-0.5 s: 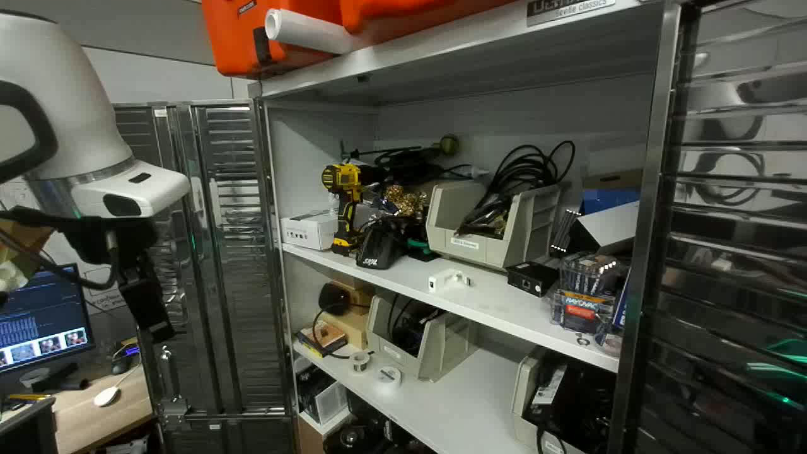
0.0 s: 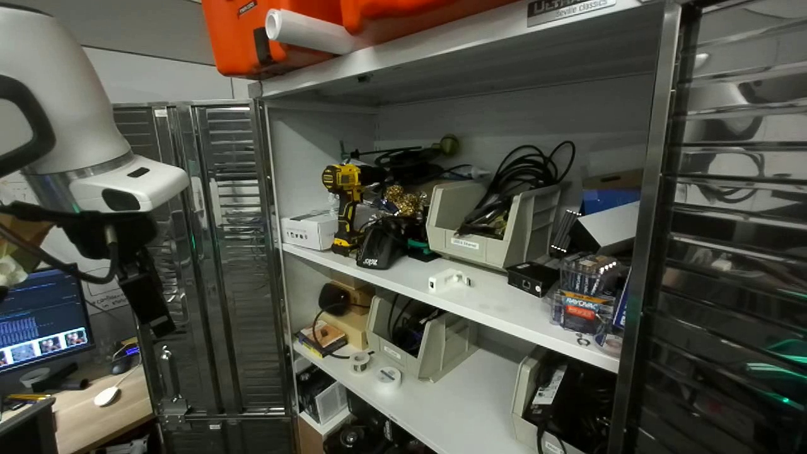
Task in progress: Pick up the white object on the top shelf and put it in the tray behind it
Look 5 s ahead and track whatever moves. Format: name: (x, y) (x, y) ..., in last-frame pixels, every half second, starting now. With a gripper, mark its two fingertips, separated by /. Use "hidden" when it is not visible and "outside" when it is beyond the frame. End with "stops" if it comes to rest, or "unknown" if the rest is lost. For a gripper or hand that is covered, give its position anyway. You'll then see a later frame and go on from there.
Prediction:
small white plastic bracket: (448, 281) (448, 281) (448, 281) (448, 281) (448, 281) (448, 281) (448, 281) (442, 283) (436, 285) (427, 282) (420, 267)
gripper: (170, 328)/(158, 294) (187, 335)/(176, 301) (276, 314)/(259, 284) (362, 298)/(338, 272) (412, 279)/(387, 256) (433, 280)/(405, 260) (450, 278)/(418, 260) (448, 291)/(419, 276) (440, 288)/(428, 283) (421, 295)/(413, 293) (408, 278)/(402, 275)

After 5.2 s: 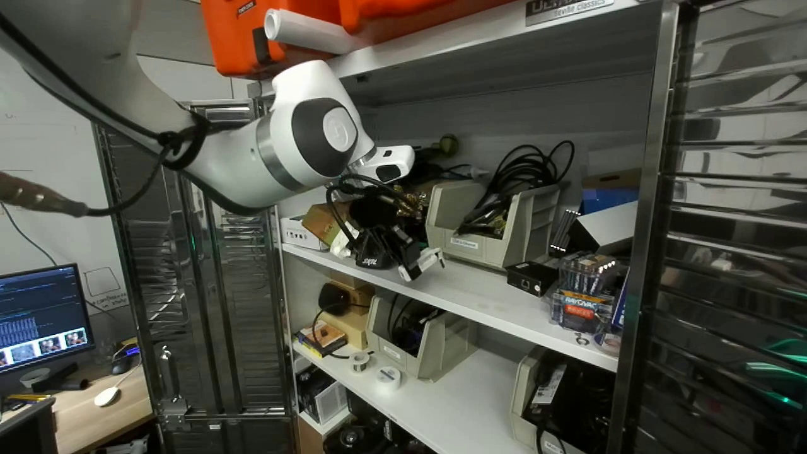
small white plastic bracket: (421, 262) (465, 214) (502, 186) (511, 168) (504, 180) (498, 203) stops
gripper: (416, 275)/(410, 272) (459, 229)/(454, 225) (502, 193)/(498, 189) (517, 174)/(514, 170) (505, 179)/(503, 174) (482, 213)/(478, 195) (463, 222)/(457, 200) (445, 236)/(439, 214) (404, 240)/(398, 220) (318, 228)/(308, 209) (220, 208)/(201, 187)

